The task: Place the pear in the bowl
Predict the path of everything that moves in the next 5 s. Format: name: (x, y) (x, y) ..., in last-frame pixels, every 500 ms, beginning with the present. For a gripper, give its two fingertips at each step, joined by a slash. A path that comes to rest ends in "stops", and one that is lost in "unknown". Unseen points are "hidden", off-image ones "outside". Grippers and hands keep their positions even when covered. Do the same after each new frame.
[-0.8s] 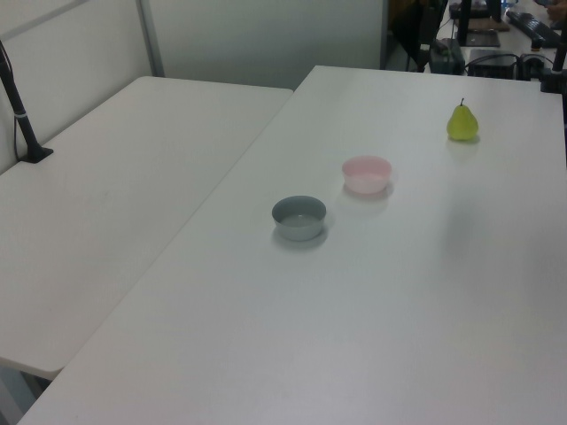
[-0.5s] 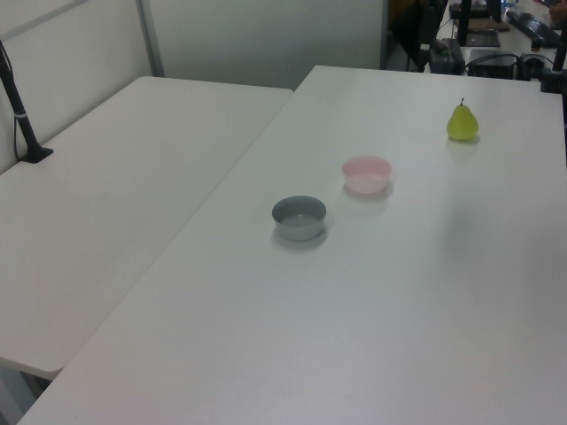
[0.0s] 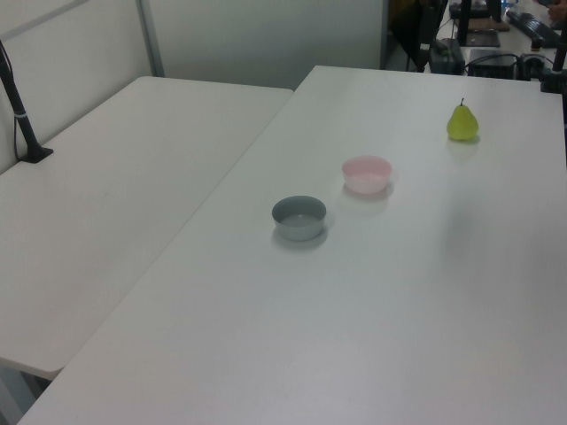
green pear: (462, 124) (462, 124) (462, 124) (462, 124) (462, 124) (462, 124) (462, 124) (461, 123) (460, 111) (451, 82) (433, 60)
gripper: (428, 48)/(422, 62) (434, 45)/(434, 58) (450, 32)/(464, 44) (468, 48)/(482, 60) (464, 77)/(475, 90) (461, 92)/(470, 106) (461, 104)/(470, 117) (463, 113)/(468, 121) (462, 108)/(468, 117) (456, 72)/(462, 80) (439, 47)/(441, 54)

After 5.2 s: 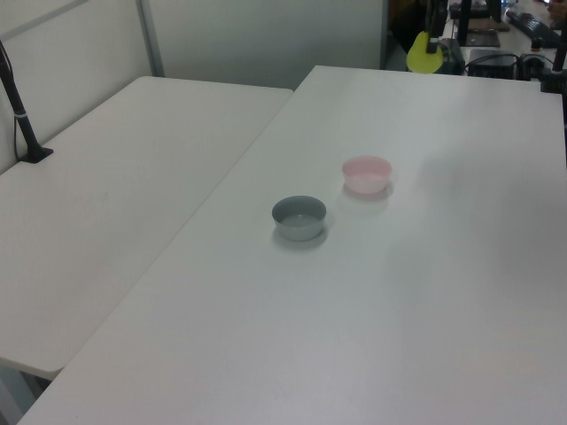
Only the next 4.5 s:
green pear: (425, 54) (400, 80) (383, 111) (372, 141) (365, 162) (364, 170) stops
gripper: (429, 45)/(430, 53) (405, 66)/(403, 74) (389, 102)/(387, 111) (377, 134)/(375, 144) (369, 153)/(366, 163) (369, 159)/(365, 171) (375, 133)/(367, 149) (409, 72)/(401, 87) (443, 41)/(431, 54) (438, 39)/(427, 53)

